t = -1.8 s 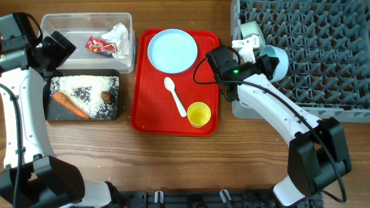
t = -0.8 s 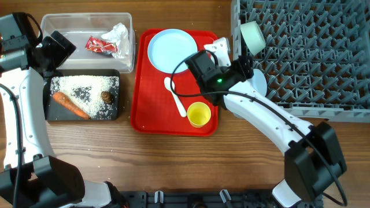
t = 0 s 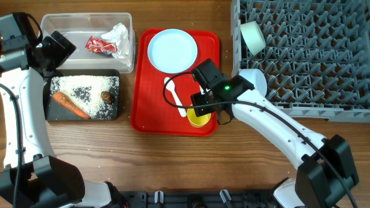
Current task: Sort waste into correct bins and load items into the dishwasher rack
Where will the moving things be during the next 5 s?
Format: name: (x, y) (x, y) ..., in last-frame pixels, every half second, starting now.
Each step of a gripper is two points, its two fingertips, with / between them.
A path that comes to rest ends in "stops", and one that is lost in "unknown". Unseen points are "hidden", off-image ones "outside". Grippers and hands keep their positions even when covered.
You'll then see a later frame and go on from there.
yellow cup: (199, 114) (199, 114) (199, 114) (198, 108) (196, 90) (190, 62) (183, 45) (179, 46) (187, 46) (241, 42) (288, 72)
robot's left gripper: (47, 70)/(68, 47) (47, 70)/(68, 47) (130, 66)/(154, 59) (186, 107)/(201, 116) (194, 109)/(194, 109) (178, 58)/(178, 58) (170, 45)/(170, 45) (170, 44)/(170, 44) (170, 44)/(169, 43) (157, 48)/(170, 46) (150, 48)/(167, 46)
robot's right gripper: (197, 106)/(213, 100) (193, 65)/(211, 60) (226, 48)/(254, 47) (243, 44)/(274, 46) (243, 46)/(274, 48) (222, 41)/(249, 36) (198, 47)/(204, 36) (187, 58)/(189, 48) (192, 53)/(195, 45) (252, 46)/(260, 50) (289, 75)/(308, 83)

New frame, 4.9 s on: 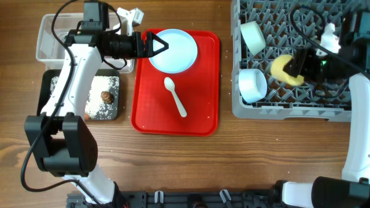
yellow cup: (287, 70) (290, 81) (291, 91) (289, 95) stops
white plastic spoon: (175, 96) (175, 96) (175, 96) (175, 96) (175, 96) (175, 96) (175, 96) (175, 96) (181, 96) (197, 88) (277, 50)
robot's left gripper: (150, 48)/(167, 46) (150, 48)/(167, 46) (150, 48)/(167, 46) (150, 48)/(167, 46) (150, 48)/(167, 46) (134, 57)/(152, 51) (97, 64)/(116, 53) (78, 69)/(103, 60) stops
robot's right gripper: (285, 69)/(303, 77) (287, 86)/(307, 93) (283, 83)/(308, 92) (278, 52)/(305, 64) (242, 25)/(262, 32) (199, 46)/(226, 41) (173, 68)/(195, 60) (172, 97)/(183, 89) (176, 95)/(180, 91) (193, 89)/(194, 89) (292, 28)/(293, 27)

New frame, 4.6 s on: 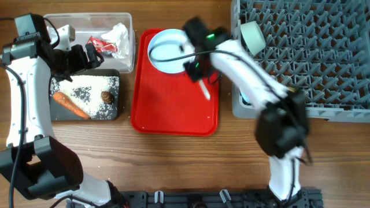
white plastic spoon: (200, 81) (297, 42) (271, 79) stops
light blue plate: (172, 51) (172, 51) (172, 51) (172, 51) (173, 51) (191, 48) (235, 38) (279, 27) (289, 31) (282, 29) (283, 20)
robot's right gripper: (196, 74)/(197, 74) (295, 30)/(296, 30) (266, 44)/(280, 44) (198, 41)/(210, 40) (195, 57)/(206, 56) (200, 61)/(202, 61) (209, 41)/(210, 41) (310, 5)/(311, 5) (315, 23)/(315, 23) (320, 23)/(322, 23) (279, 26)/(312, 26)

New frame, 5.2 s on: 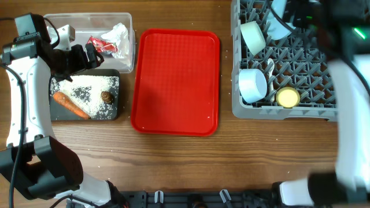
robot's left gripper: (77, 69)/(103, 60) (77, 69)/(103, 60) (77, 69)/(103, 60) (77, 69)/(103, 60) (77, 69)/(103, 60) (77, 69)/(103, 60) (77, 69)/(103, 60) (99, 42)/(127, 47) (109, 103)/(137, 105) (102, 112)/(130, 112) (101, 110)/(130, 111)
robot's right gripper: (292, 2)/(333, 6) outside (238, 14)/(279, 7) (243, 31)/(281, 24) (250, 100)/(282, 93) (247, 111)/(276, 105) stops

